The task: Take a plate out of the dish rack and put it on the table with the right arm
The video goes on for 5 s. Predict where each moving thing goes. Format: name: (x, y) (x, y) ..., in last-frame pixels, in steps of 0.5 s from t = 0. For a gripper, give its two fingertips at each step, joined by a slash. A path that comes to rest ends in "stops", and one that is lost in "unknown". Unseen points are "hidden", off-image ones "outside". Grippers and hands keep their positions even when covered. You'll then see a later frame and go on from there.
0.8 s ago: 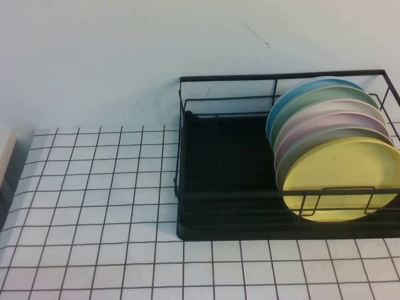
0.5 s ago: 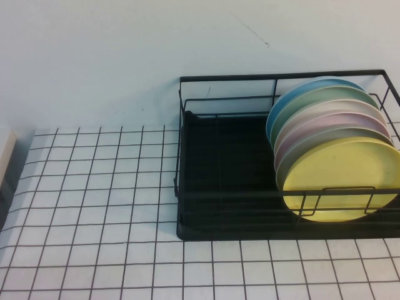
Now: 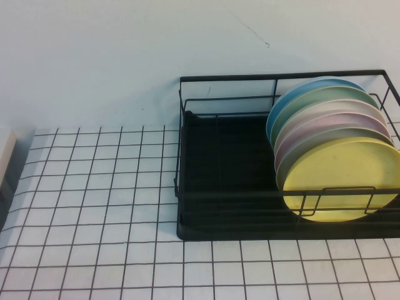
yellow plate: (343, 179) (343, 179) (343, 179) (343, 179) (343, 179) (343, 179) (343, 179) (343, 179) (342, 161) (342, 146) (348, 234)
right gripper: outside outside outside outside outside (394, 161)/(399, 134) (386, 162)/(392, 135) (380, 157)/(385, 136) (382, 129)/(386, 120) (386, 100)/(389, 94) outside

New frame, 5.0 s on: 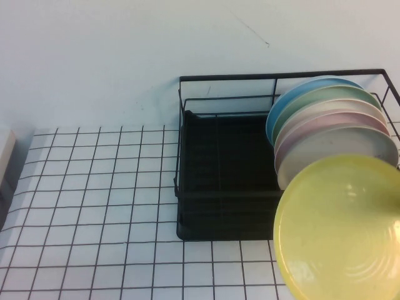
yellow plate: (348, 234) (342, 275) (341, 283) stops
right gripper: outside (392, 265)/(394, 270) (386, 249)/(396, 181) outside outside outside outside outside outside outside outside

